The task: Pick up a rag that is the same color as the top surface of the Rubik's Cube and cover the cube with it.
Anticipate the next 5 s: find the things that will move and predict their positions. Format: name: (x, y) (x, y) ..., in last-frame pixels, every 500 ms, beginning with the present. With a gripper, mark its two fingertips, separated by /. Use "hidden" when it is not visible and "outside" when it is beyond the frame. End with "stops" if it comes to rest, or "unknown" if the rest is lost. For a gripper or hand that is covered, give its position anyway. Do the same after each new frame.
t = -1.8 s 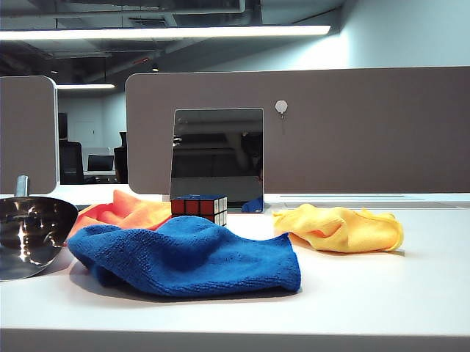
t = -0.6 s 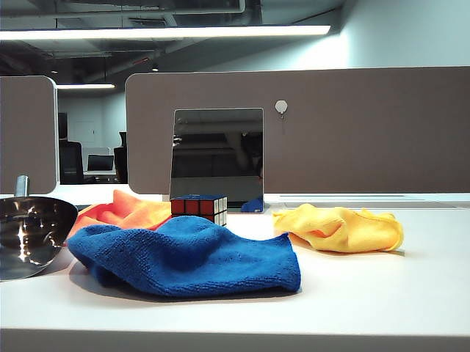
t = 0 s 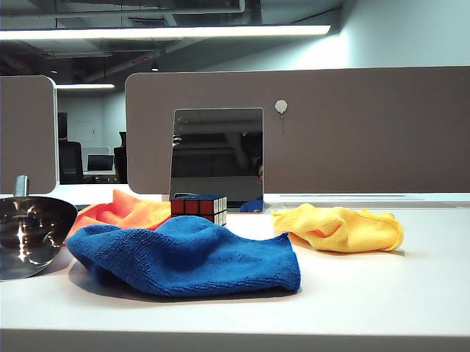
robot's left gripper: outside outside outside outside outside outside outside outside outside (72, 133)/(92, 129) (93, 227)/(142, 218)

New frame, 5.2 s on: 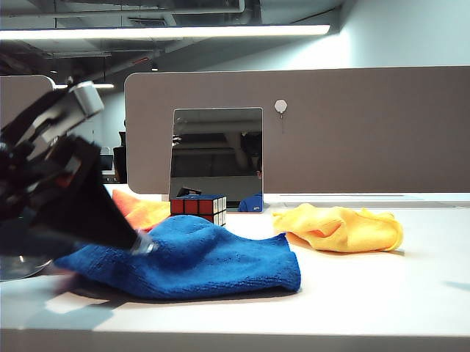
blue rag: (186, 260) (185, 227) (182, 173) (213, 179) (216, 181) (212, 183) (212, 192) (214, 212) (199, 217) (199, 213) (198, 210)
robot's left gripper: (88, 247)/(139, 236) (116, 205)/(117, 204) (147, 137)/(148, 136) (191, 128)/(192, 128) (208, 90)/(209, 90) (209, 66)/(210, 65) (195, 158)/(196, 158) (176, 198)/(179, 198) (133, 234)/(166, 238) (125, 235)/(173, 241) (141, 206)/(193, 202)

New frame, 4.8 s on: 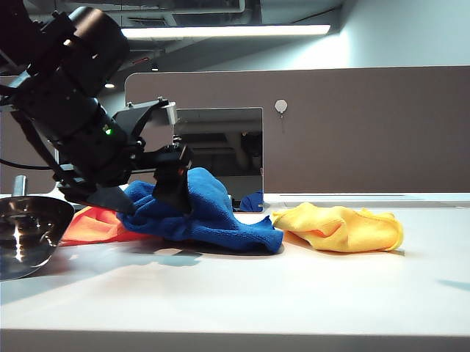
robot's left gripper: (135, 219)/(185, 221) (133, 146)/(185, 133) (97, 68)/(151, 57) outside outside outside outside outside outside outside outside

